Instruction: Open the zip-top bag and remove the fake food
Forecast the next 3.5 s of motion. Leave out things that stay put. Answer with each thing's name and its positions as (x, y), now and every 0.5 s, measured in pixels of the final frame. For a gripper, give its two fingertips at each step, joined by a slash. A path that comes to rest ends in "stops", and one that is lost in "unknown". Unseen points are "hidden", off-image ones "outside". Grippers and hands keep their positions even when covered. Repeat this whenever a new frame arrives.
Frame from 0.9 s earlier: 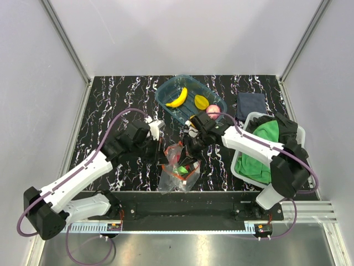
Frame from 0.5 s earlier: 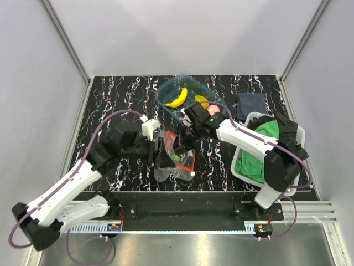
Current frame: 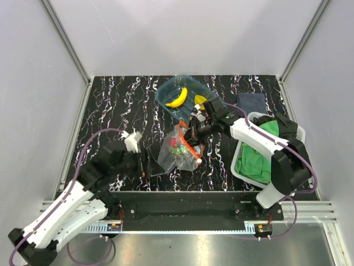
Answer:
clear zip-top bag with orange zipper: (179, 150) (182, 149) (179, 151) (169, 145) (158, 139) (147, 134) stops
red and green fake dragon fruit: (177, 147) (178, 147) (179, 149) (186, 154) (192, 154) (189, 108) (184, 109) (182, 111)
robot's left gripper: (151, 171)/(164, 170) (164, 169)/(173, 167) (161, 170)/(161, 170) (146, 172)/(146, 172) (138, 161)/(138, 161) (126, 167)/(131, 163) (128, 163)/(142, 152) (140, 157)/(151, 150)
robot's right gripper: (178, 147)/(178, 147) (179, 148)/(179, 148) (182, 150)/(182, 150) (192, 153)/(192, 153) (198, 161)/(198, 161) (192, 114)/(192, 114) (182, 106)/(188, 106) (189, 118)/(206, 119)

